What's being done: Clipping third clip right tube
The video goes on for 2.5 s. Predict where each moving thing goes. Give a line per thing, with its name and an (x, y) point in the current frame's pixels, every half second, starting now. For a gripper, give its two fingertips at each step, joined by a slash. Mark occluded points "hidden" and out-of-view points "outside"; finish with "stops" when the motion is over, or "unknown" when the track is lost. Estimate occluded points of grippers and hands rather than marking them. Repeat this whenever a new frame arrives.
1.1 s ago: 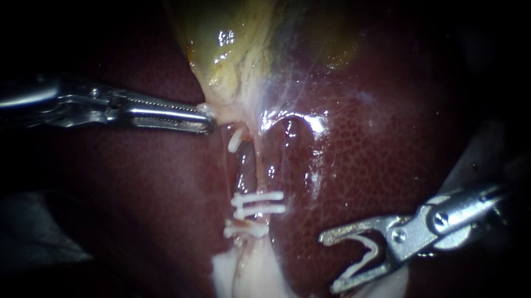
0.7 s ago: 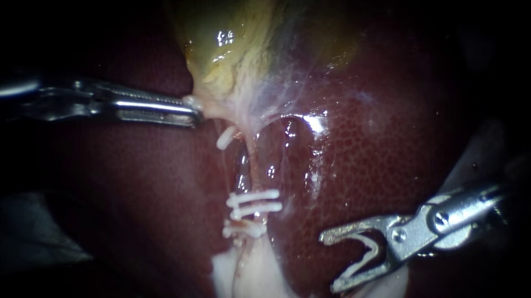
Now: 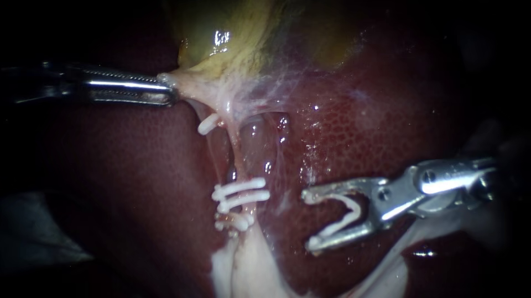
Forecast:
white surgical clip: (339, 216) (294, 165) (262, 154) (240, 160) (232, 162) (228, 165)
right gripper: (303, 196)/(308, 247) (266, 148)/(261, 188) (235, 140)/(230, 173) (211, 148)/(209, 178) (201, 154)/(202, 176) (197, 164)/(198, 173)

